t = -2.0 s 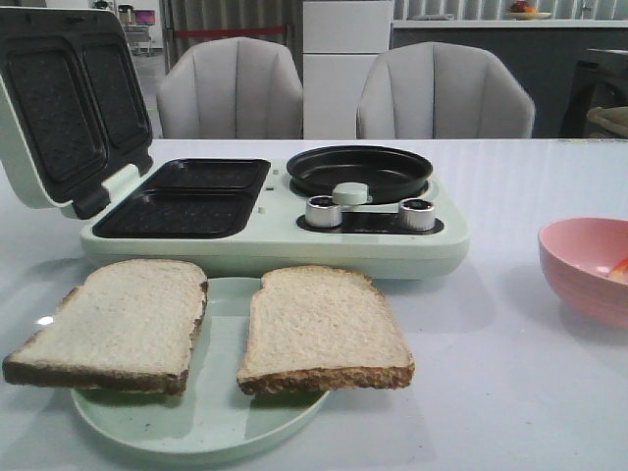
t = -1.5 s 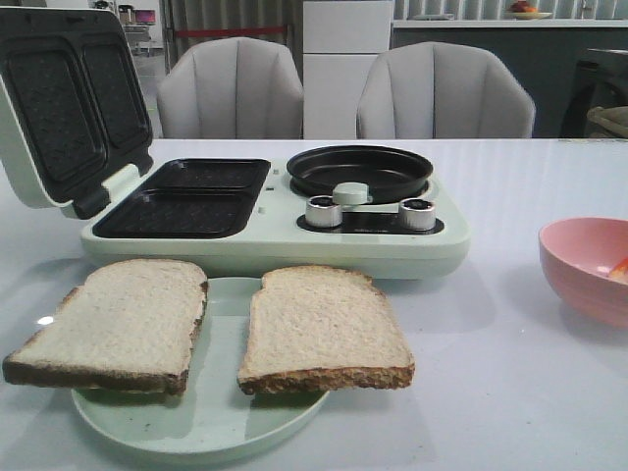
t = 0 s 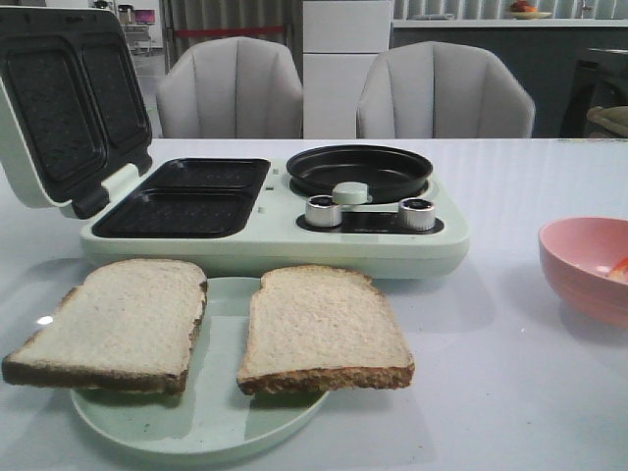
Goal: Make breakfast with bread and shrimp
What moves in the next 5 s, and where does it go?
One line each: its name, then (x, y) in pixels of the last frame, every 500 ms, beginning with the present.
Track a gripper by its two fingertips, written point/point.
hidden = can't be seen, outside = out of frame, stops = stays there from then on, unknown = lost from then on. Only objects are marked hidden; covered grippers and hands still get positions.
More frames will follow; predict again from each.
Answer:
bread slice with dark crust: (113, 324) (113, 324) (113, 324) (113, 324) (113, 324) (113, 318) (117, 302) (139, 188) (170, 93) (206, 99) (215, 137)
robot's left gripper: outside outside outside (48, 242)/(34, 355) (53, 297)/(33, 400) (61, 287)/(49, 371) (51, 315)/(47, 346) outside/(3, 145) (51, 23)/(60, 54) (141, 54)/(148, 75) (175, 103)/(180, 120)

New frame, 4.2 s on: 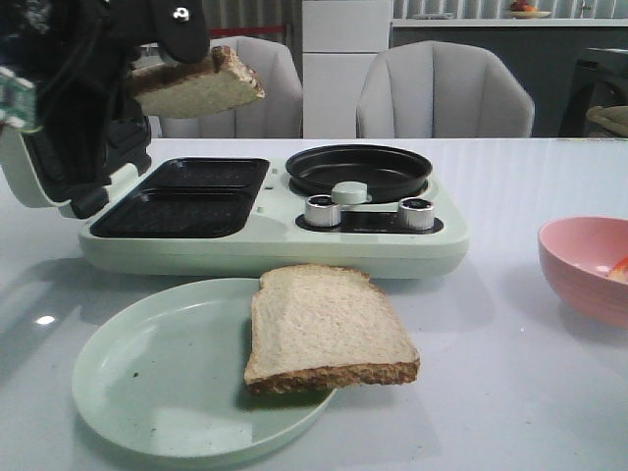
bread slice with dark crust: (191, 86) (211, 116) (216, 144) (217, 152) (218, 162) stops
robot's left gripper: (105, 36)/(113, 61) (165, 82)/(171, 100) (166, 106)/(176, 136) (160, 91)/(175, 135) outside/(118, 54) outside/(4, 50) outside stops
robot's right gripper: outside outside outside outside outside outside outside outside outside (409, 291)/(475, 344) (359, 335)/(419, 381)

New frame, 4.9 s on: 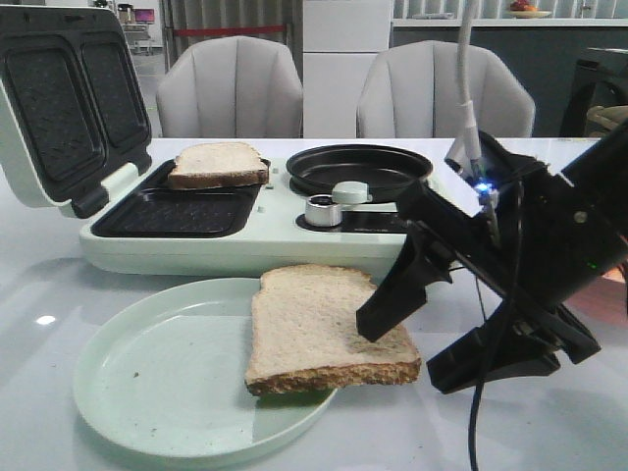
bread slice with golden crust: (330, 330) (307, 334) (307, 308) (199, 60) (193, 100) (190, 145) (187, 191) stops
robot's right gripper: (366, 334)/(427, 381) (340, 326)/(380, 358) (341, 285)/(363, 304) (233, 19)/(255, 45) (190, 148)/(208, 163) (198, 144)/(243, 187) outside/(296, 28) outside outside outside outside

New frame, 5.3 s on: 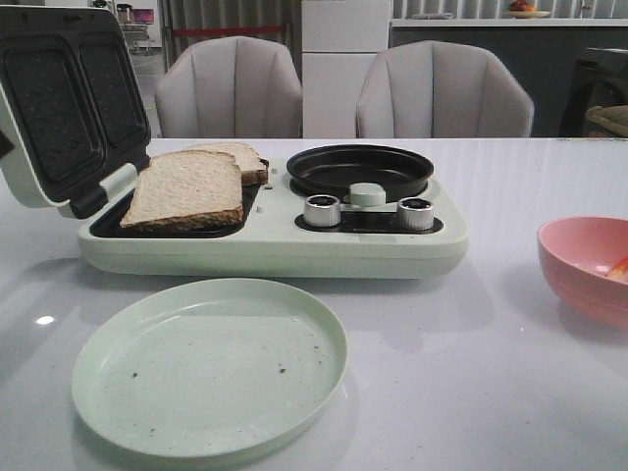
mint green sandwich maker lid: (71, 110) (71, 110) (71, 110) (71, 110) (76, 108) (103, 108) (164, 152) (181, 167) stops
robot's left gripper: outside outside outside outside outside (10, 27)/(16, 18) (15, 18)/(20, 8) (45, 23)/(50, 14) outside (44, 28)/(50, 26) outside

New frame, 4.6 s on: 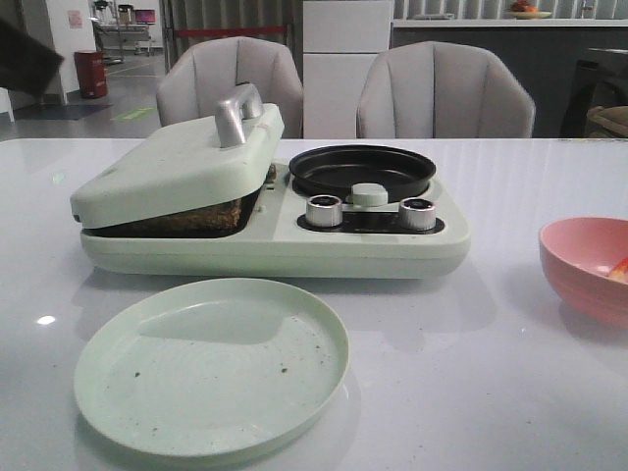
pink bowl: (609, 271) (609, 271) (609, 271) (609, 271) (609, 271) (609, 271) (598, 258) (562, 157) (449, 66) (397, 42) (387, 7)
orange and white shrimp: (621, 271) (621, 271) (621, 271) (621, 271) (621, 271) (621, 271) (615, 263) (588, 165) (459, 90) (410, 76) (408, 25)
orange and white shrimp: hidden hidden hidden hidden hidden hidden hidden (539, 154) (427, 105) (387, 87) (389, 34)

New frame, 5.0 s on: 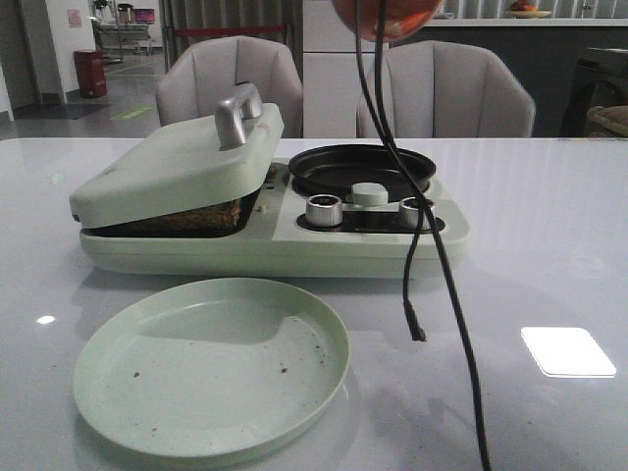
pink bowl: (387, 3) hidden hidden (444, 8) (539, 132) (619, 241) (614, 263) (609, 279) stops
orange and white shrimp: (408, 20) (359, 33) (334, 148) (330, 179) stops
orange and white shrimp: (390, 28) (324, 133) (316, 173) (318, 178) stops

